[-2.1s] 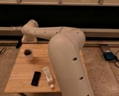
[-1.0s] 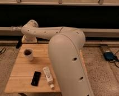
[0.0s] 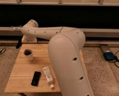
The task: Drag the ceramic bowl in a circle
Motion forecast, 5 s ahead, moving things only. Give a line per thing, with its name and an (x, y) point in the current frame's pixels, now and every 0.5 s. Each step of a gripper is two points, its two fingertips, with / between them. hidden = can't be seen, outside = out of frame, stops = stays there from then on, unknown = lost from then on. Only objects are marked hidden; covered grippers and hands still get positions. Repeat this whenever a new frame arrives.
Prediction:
orange ceramic bowl: hidden hidden hidden hidden (62, 52) (62, 52) (62, 52) (62, 52) (60, 54) (62, 56) (62, 53)
robot's right gripper: (22, 42)/(35, 41) (22, 41)/(36, 41) (31, 41)/(43, 41) (41, 44)/(51, 46) (45, 47)/(56, 50) (47, 49)/(58, 52) (48, 52)/(58, 54) (48, 53)/(58, 56) (51, 55)/(55, 56) (55, 54)/(55, 54) (55, 50)/(56, 50)

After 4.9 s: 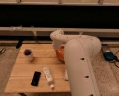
orange ceramic bowl: (63, 54) (57, 49) (49, 49) (47, 51) (49, 56) (55, 59) (61, 57) (61, 52) (54, 49) (47, 51) (48, 56)
robot's right gripper: (56, 51)/(56, 51) (50, 47)/(50, 47) (40, 45)/(40, 46) (35, 49)/(36, 49) (40, 52)/(41, 52) (47, 54)/(48, 55) (54, 52)/(54, 52) (55, 48)/(55, 48) (46, 46)/(47, 46) (38, 49)/(39, 49) (39, 53)/(40, 53)

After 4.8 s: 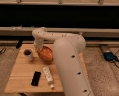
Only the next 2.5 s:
orange ceramic bowl: (46, 54) (52, 59) (60, 62) (61, 58) (57, 55) (54, 55)
robot's right gripper: (37, 52)/(38, 52) (44, 56)/(45, 56) (52, 58)/(52, 58) (52, 55)/(54, 55) (45, 52)/(53, 52) (43, 53)/(54, 54)

